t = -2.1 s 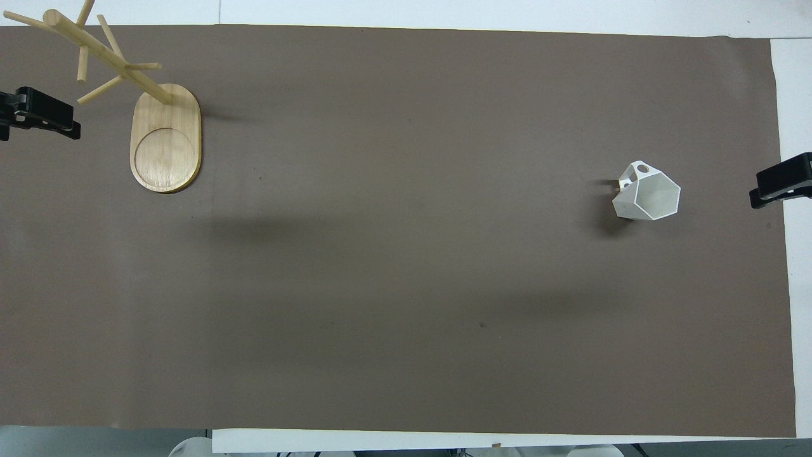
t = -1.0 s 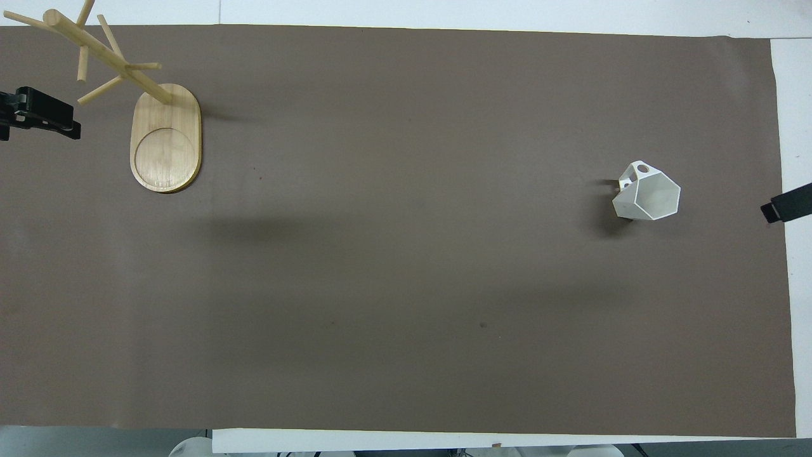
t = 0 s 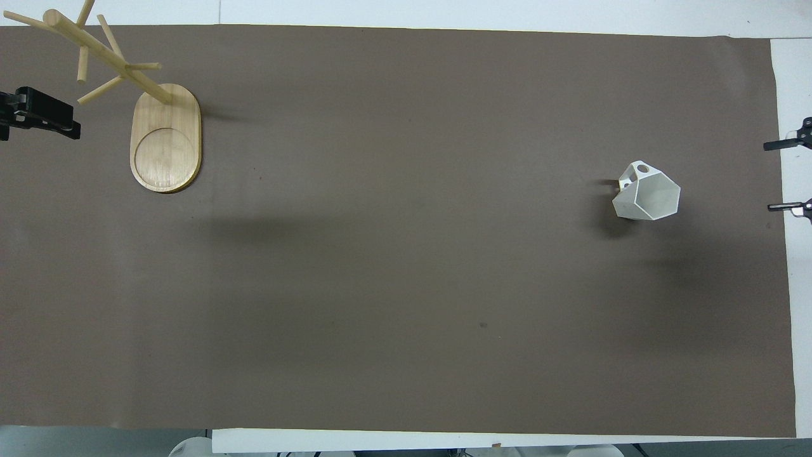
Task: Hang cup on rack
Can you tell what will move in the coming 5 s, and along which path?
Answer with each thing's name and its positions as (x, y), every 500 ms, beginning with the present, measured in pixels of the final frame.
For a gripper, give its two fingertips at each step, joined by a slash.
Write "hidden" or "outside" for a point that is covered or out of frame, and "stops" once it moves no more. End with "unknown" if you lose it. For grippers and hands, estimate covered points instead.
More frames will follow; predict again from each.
white faceted cup: (647, 192) (647, 192) (647, 192) (647, 192) (645, 195) (636, 197) (629, 197) (628, 194) (570, 143) (418, 115) (362, 138)
robot's left gripper: (70, 130)/(3, 133) (70, 130)/(3, 133) (70, 130)/(3, 133) (70, 130)/(3, 133) (70, 130)/(3, 133) (70, 130)/(3, 133) (70, 130)/(3, 133) (76, 131)/(9, 133) (83, 121)/(16, 126) (224, 112)/(162, 124) (319, 111)/(264, 138)
robot's right gripper: (762, 149)/(766, 206) (696, 172)/(699, 219) (660, 169)/(667, 215) (646, 177)/(652, 222) (629, 184)/(637, 228) (615, 182)/(622, 227) (603, 187)/(610, 230) (607, 189)/(613, 225) (538, 128)/(539, 167) (396, 113)/(383, 149) (361, 134)/(347, 169)

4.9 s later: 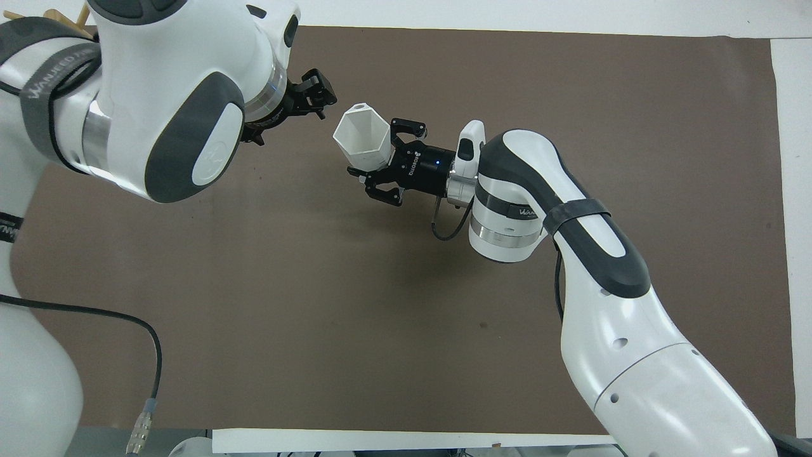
white faceted cup: (363, 137) (359, 141) (361, 145) (362, 145) (368, 131) (333, 98) (290, 73) (250, 74) (196, 67) (187, 78) (176, 88)
robot's left gripper: (315, 111)/(260, 136) (341, 120)/(293, 154) (353, 144)/(323, 166) (341, 154)/(340, 155) (349, 146)/(347, 147) (315, 124)/(314, 125) (267, 83)/(266, 84) (235, 103)/(234, 104) (180, 94)/(179, 95) (173, 106)/(172, 108) (159, 116)/(158, 117)
robot's right gripper: (361, 133)/(348, 168) (359, 136)/(345, 171) (358, 137)/(344, 172) (360, 137)/(345, 171) (382, 118)/(362, 163) (503, 99)/(495, 148) (618, 129)/(619, 177) (737, 154)/(714, 197) outside/(764, 212) outside/(772, 213) outside/(768, 214)

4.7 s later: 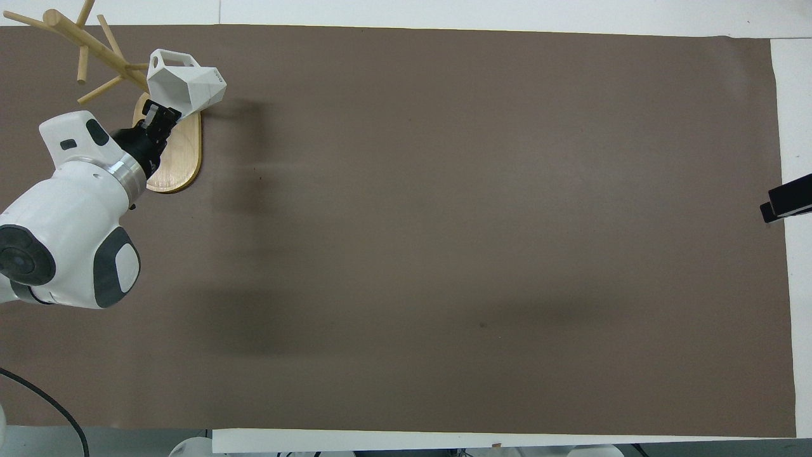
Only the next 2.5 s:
white faceted cup: (187, 84) (167, 91) (159, 90) stops
robot's left gripper: (172, 111)/(171, 112) (150, 117)/(149, 118) (121, 103)/(103, 139) (69, 98)/(20, 136) (31, 138)/outside (43, 150)/outside

